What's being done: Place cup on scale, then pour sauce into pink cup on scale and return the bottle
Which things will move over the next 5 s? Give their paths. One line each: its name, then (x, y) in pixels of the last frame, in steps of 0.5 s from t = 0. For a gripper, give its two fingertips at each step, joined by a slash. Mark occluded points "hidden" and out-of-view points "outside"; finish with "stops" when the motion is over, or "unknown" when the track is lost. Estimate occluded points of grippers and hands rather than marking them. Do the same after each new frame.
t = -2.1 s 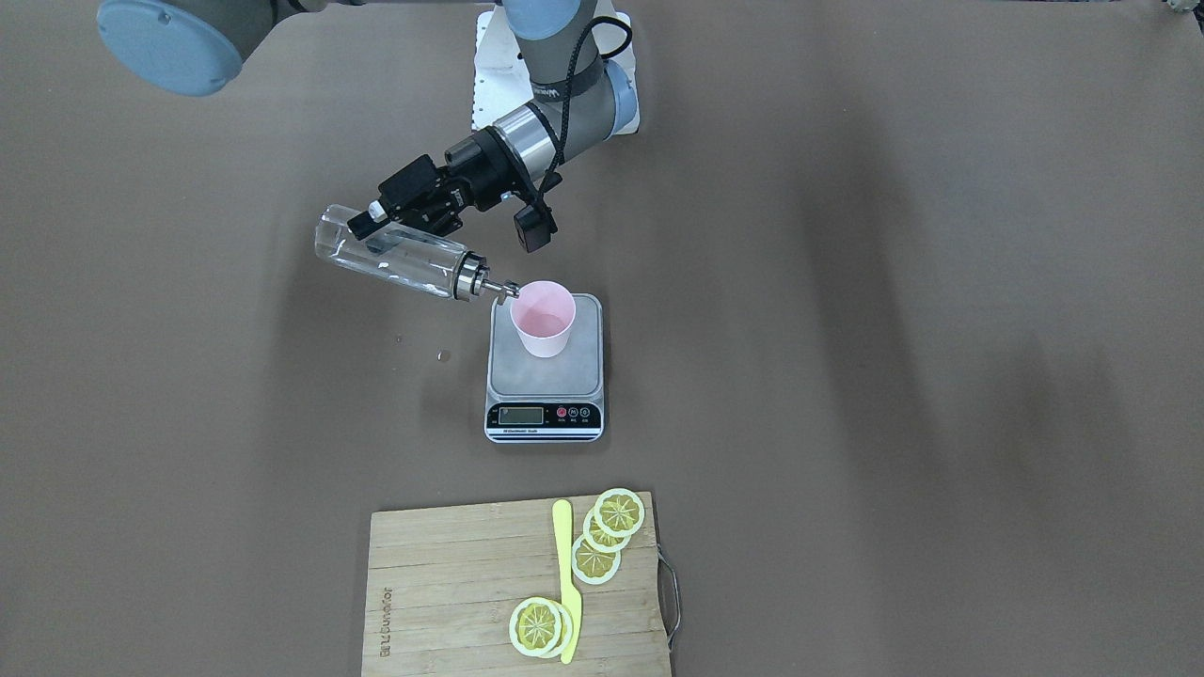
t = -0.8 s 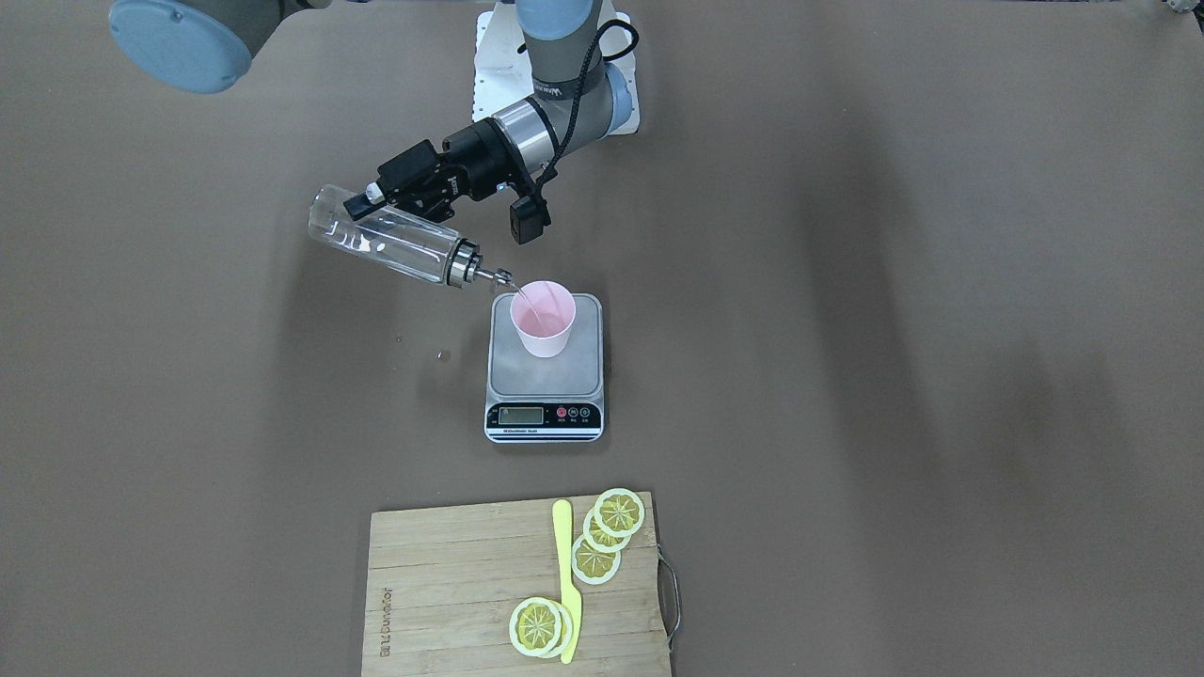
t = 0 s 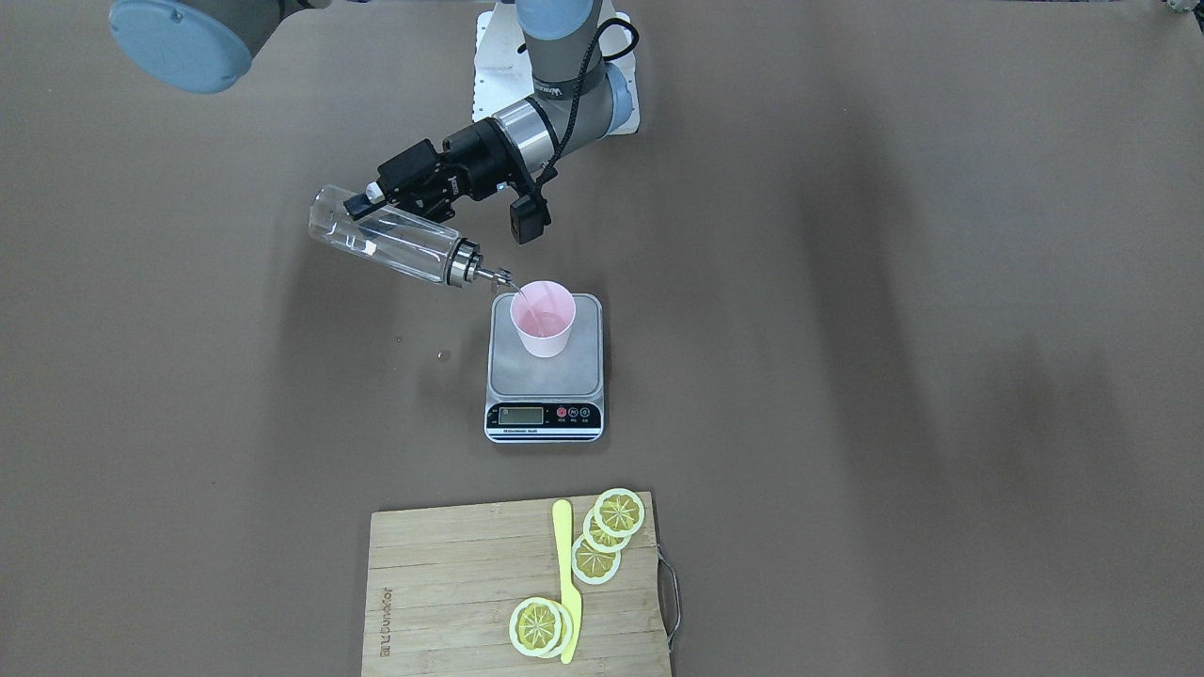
clear glass bottle with metal spout: (397, 241) (399, 241) (400, 241) (402, 247) (405, 255) (399, 267) (370, 286) (339, 306) (261, 332) (188, 352) (121, 362)
robot's right gripper: (363, 234)/(349, 213) (364, 235)/(350, 213) (367, 237)/(352, 215) (376, 248)/(357, 226) (376, 257)/(353, 234) (372, 265)/(340, 245) (357, 280)/(312, 265) (338, 313)/(279, 307) (289, 333)/(219, 338) (204, 349)/(127, 362) (120, 350)/(42, 366)

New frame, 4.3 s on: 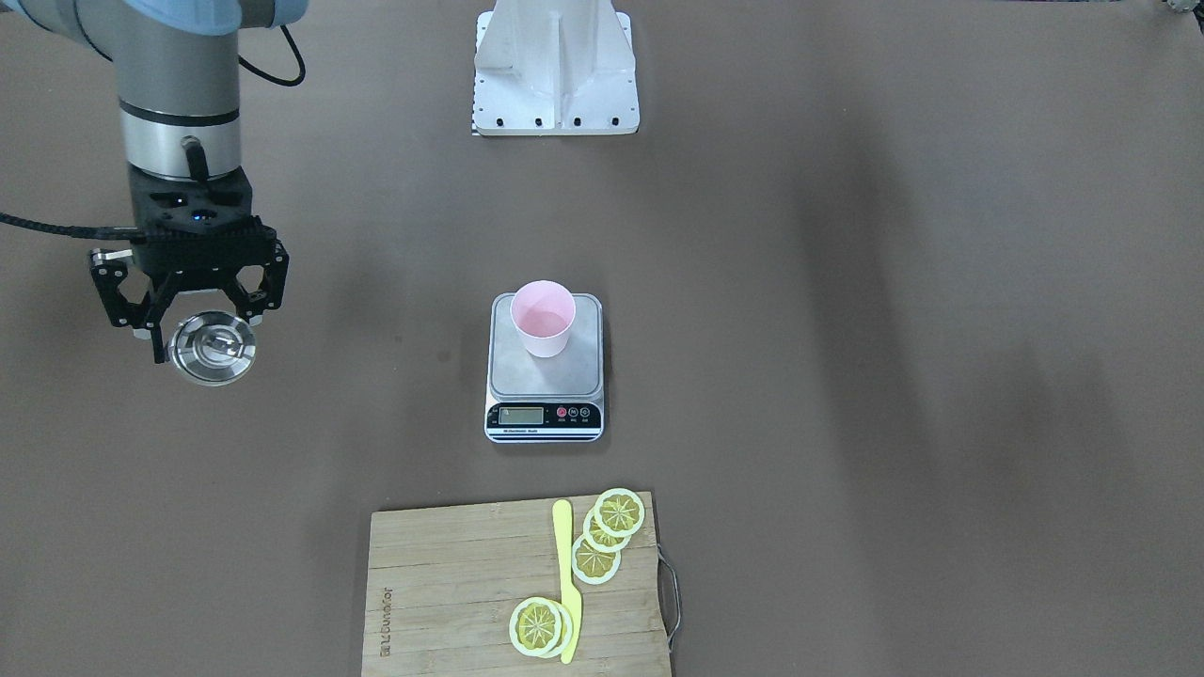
clear glass bottle with metal spout: (213, 348) (146, 358) (79, 369) (39, 383) (27, 402) (27, 412) (58, 397) (75, 386) (89, 375) (99, 368) (103, 368)
robot's right gripper: (244, 345)/(169, 355) (141, 350)/(61, 365) (110, 354)/(35, 372) (114, 397)/(47, 418) (89, 421)/(27, 438) (92, 420)/(30, 432) (117, 407)/(57, 418) (146, 392)/(89, 401) (154, 382)/(99, 392) stops

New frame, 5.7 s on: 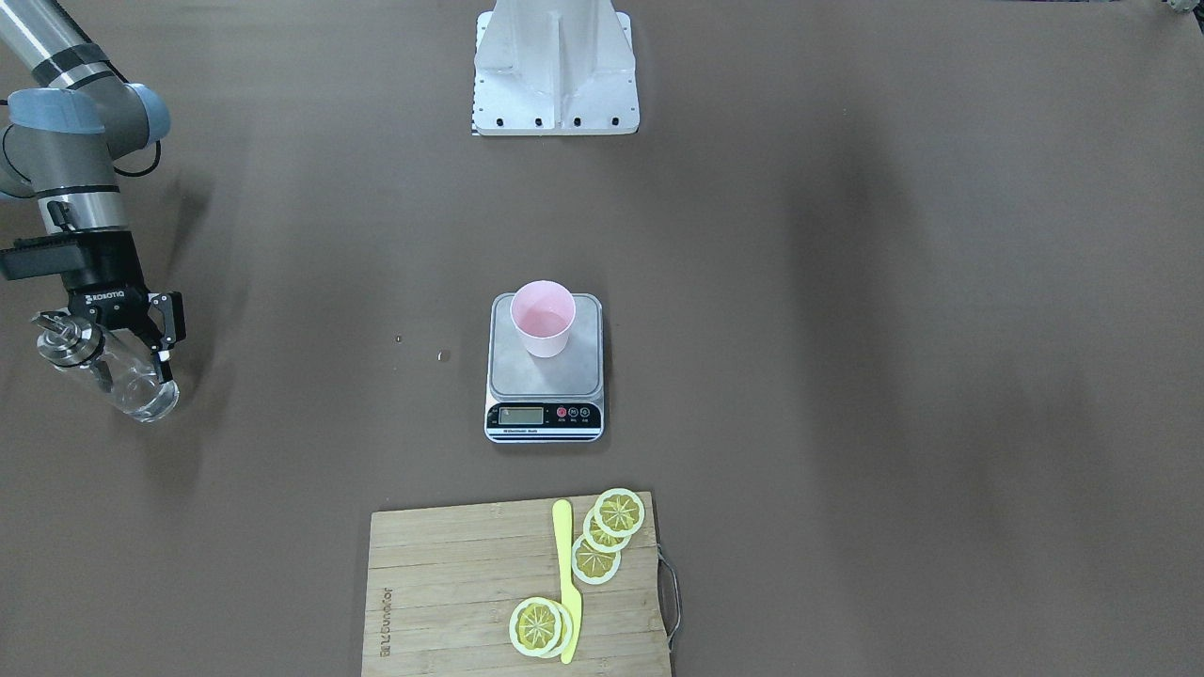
robot's right gripper: (164, 383)/(110, 392) (168, 382)/(115, 391) (171, 380)/(118, 390) (170, 381)/(118, 390) (167, 382)/(114, 389) (186, 369)/(110, 379) (187, 368)/(111, 378) (186, 366)/(110, 376) (165, 342)/(90, 354) (138, 320)/(63, 334) (49, 328)/outside

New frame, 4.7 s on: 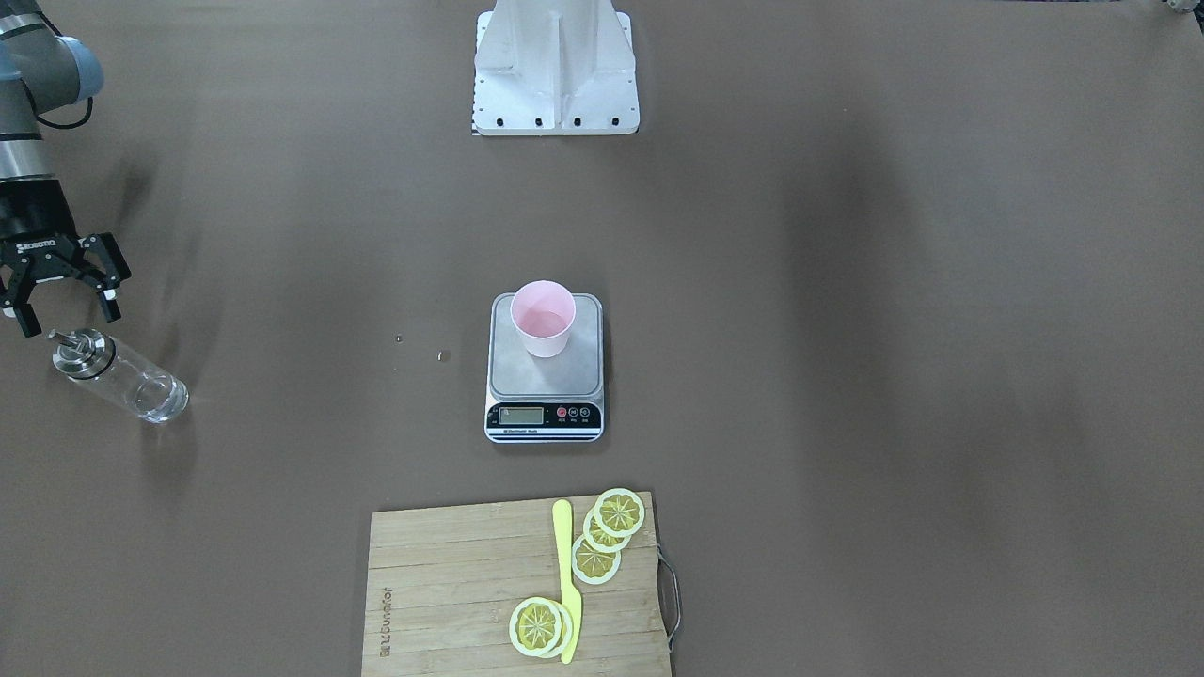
robot's right gripper: (111, 322)/(36, 335) outside outside outside outside outside outside outside outside stops

